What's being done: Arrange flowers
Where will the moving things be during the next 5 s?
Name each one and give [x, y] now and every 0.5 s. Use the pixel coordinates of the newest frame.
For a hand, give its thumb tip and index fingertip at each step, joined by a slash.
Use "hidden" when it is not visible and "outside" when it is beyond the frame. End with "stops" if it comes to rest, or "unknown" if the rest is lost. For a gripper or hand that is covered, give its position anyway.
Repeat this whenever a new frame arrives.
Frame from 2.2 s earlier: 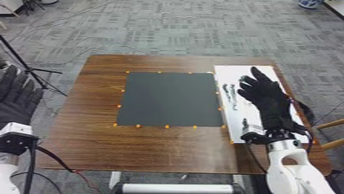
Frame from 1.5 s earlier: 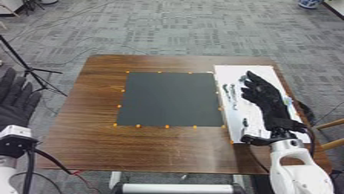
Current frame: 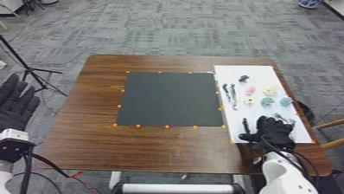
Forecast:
short green sprig: [247, 128] [246, 128] [242, 128] [243, 124] [213, 113] [170, 104] [144, 104] [138, 117] [138, 131] stops
left robot hand: [0, 84]/[16, 74] [0, 84]/[15, 76] [0, 85]/[15, 77] [0, 88]/[11, 79] [0, 96]/[5, 87] [0, 100]/[5, 92] [0, 101]/[15, 93] [0, 102]/[23, 92] [0, 101]/[23, 91] [0, 101]/[23, 93] [0, 102]/[26, 94]
right robot hand: [239, 136]/[261, 117] [243, 138]/[256, 119] [243, 138]/[253, 122] [244, 131]/[251, 125] [212, 118]/[218, 114] [168, 107]/[174, 102] [137, 110]/[144, 100] [127, 112]/[136, 100] [128, 102]/[140, 91] [130, 112]/[142, 98] [129, 127]/[137, 114]

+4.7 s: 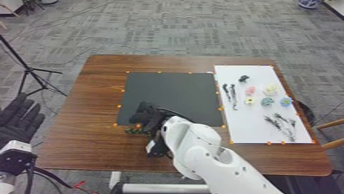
short green sprig: [138, 131] [138, 131] [135, 129] [131, 125] [132, 125] [133, 124] [132, 124] [132, 124] [132, 123] [134, 122] [135, 121]
left robot hand: [0, 101]/[24, 93] [1, 102]/[28, 94] [5, 101]/[34, 95] [8, 101]/[35, 94] [7, 103]/[35, 96] [8, 103]/[36, 96] [11, 103]/[38, 96] [13, 103]/[40, 96] stops
right robot hand: [130, 120]/[140, 107] [128, 132]/[136, 119] [127, 125]/[137, 112] [126, 123]/[134, 110] [131, 121]/[140, 109] [130, 124]/[140, 111] [127, 129]/[136, 114] [124, 134]/[132, 118] [126, 133]/[134, 117] [125, 128]/[135, 113] [125, 133]/[133, 116]

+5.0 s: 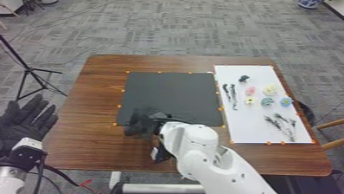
left robot hand: [13, 101]/[41, 94] [14, 103]/[42, 96] [15, 104]/[42, 97] [17, 105]/[44, 98] [19, 104]/[45, 97] [19, 104]/[46, 97] [16, 104]/[43, 98] [12, 104]/[40, 98] [8, 104]/[33, 96] [5, 102]/[24, 95] [1, 101]/[15, 93]
right robot hand: [125, 133]/[133, 116] [127, 129]/[134, 114] [129, 126]/[135, 111] [130, 124]/[135, 110] [128, 129]/[134, 114] [128, 126]/[134, 112] [131, 120]/[137, 106] [135, 113]/[139, 100] [166, 113]/[171, 99] [217, 119]/[223, 100] [267, 125]/[274, 102]

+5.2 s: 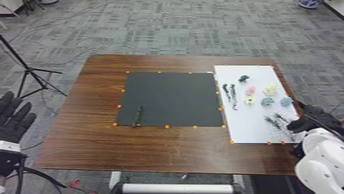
branched light green sprig: [282, 126] [282, 126] [279, 125] [260, 113] [231, 96] [190, 90] [168, 104] [165, 112] stops
left robot hand: [0, 100]/[11, 92] [0, 102]/[14, 94] [0, 103]/[15, 95] [0, 104]/[15, 96] [0, 105]/[14, 97] [0, 103]/[17, 95] [0, 103]/[19, 94] [0, 102]/[19, 94] [0, 103]/[19, 94] stops
right robot hand: [288, 127]/[295, 102] [286, 131]/[296, 115] [285, 132]/[295, 123] [268, 121]/[276, 114] [240, 102]/[246, 97] [199, 96]/[204, 90] [176, 106]/[181, 99] [169, 106]/[177, 97] [164, 105]/[176, 95] [163, 114]/[170, 102] [163, 118]/[169, 106]

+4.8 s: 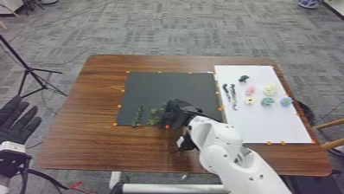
branched light green sprig: [164, 116] [167, 112] [167, 112] [173, 112] stops
left robot hand: [0, 103]/[19, 96] [0, 105]/[23, 97] [0, 106]/[25, 98] [0, 106]/[26, 98] [0, 105]/[26, 97] [0, 105]/[25, 98] [0, 106]/[22, 98] [0, 107]/[15, 99] [0, 105]/[18, 97] [0, 106]/[18, 98] [0, 107]/[26, 99]
right robot hand: [163, 119]/[167, 106] [164, 117]/[170, 105] [163, 115]/[172, 105] [164, 114]/[174, 104] [159, 115]/[171, 104] [157, 112]/[167, 102] [165, 105]/[174, 96] [219, 99]/[236, 89] [220, 96]/[237, 83] [219, 98]/[230, 83] [223, 99]/[228, 86]

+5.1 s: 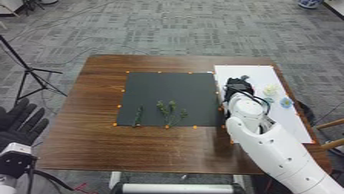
forked dark green sprig: [231, 95] [221, 94] [211, 92] [200, 101] [194, 112] [192, 113] stops
left robot hand: [1, 107]/[27, 99] [0, 106]/[27, 98] [0, 105]/[27, 98] [0, 106]/[26, 98] [0, 106]/[26, 98] [1, 106]/[27, 98] [2, 105]/[28, 98] [3, 105]/[29, 98] [2, 105]/[28, 98] [1, 105]/[22, 98] [0, 106]/[20, 99]
right robot hand: [225, 99]/[228, 86] [216, 98]/[219, 86] [208, 97]/[211, 85] [199, 106]/[201, 94] [192, 117]/[194, 103] [189, 116]/[192, 104] [187, 114]/[190, 102] [185, 111]/[190, 99] [184, 110]/[192, 95] [227, 102]/[232, 87] [244, 104]/[247, 88]

